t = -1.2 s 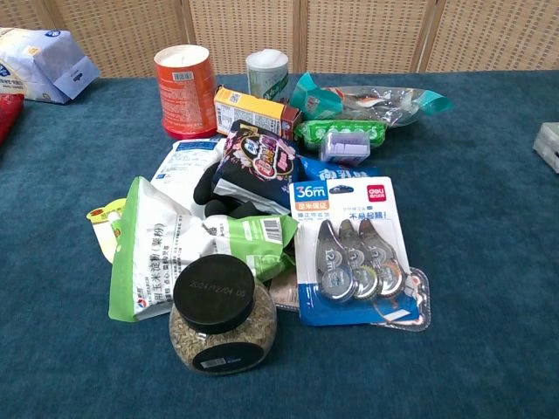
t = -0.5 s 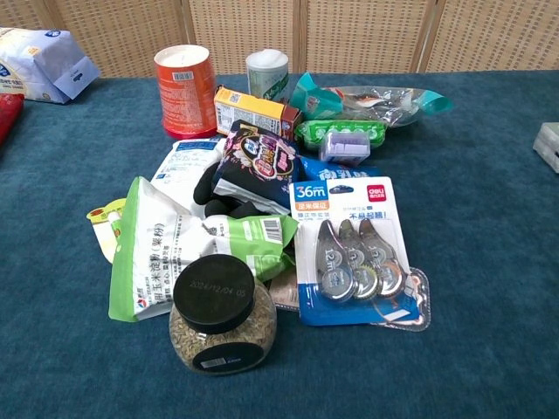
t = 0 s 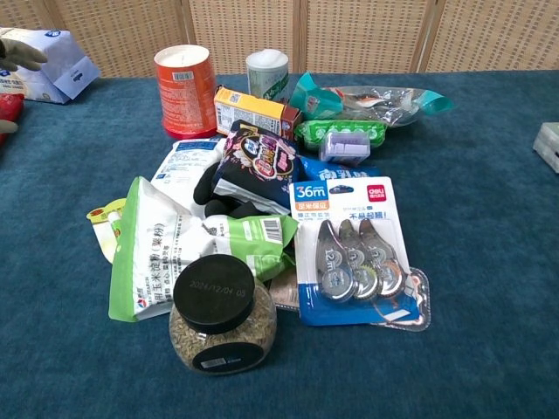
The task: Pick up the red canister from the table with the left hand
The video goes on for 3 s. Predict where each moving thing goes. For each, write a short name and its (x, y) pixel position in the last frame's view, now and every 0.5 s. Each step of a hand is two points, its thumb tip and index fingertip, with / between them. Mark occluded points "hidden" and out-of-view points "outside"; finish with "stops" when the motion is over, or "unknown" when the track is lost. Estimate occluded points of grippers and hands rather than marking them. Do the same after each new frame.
red canister: (187, 92) (187, 92) (187, 92) (187, 92) (181, 86) (152, 48) (119, 0)
left robot hand: (16, 127)/(45, 59) (100, 108)/(120, 42) (153, 99)/(165, 35) (185, 104)/(195, 45) (191, 102)/(191, 45) (167, 72)/(160, 15) outside

